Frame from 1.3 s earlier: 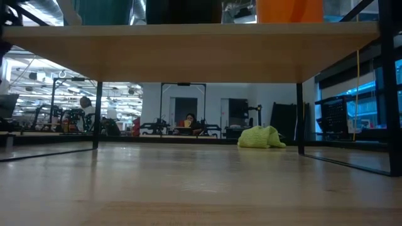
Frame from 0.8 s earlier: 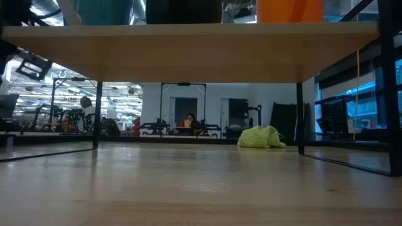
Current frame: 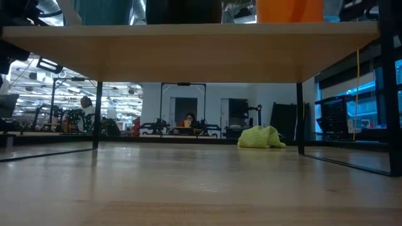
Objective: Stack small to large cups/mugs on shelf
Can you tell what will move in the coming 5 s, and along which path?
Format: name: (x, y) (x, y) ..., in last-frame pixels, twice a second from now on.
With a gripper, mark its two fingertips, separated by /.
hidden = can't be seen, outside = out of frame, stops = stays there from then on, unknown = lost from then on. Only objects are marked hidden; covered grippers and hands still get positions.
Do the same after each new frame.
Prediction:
left gripper: (72, 33)/(58, 48) (77, 37)/(65, 50) (86, 42)/(74, 52) (84, 42)/(71, 52) (80, 40)/(67, 50) stops
right gripper: (342, 26)/(361, 31) (332, 36)/(347, 44) (326, 44)/(339, 52) (325, 46)/(338, 55) stops

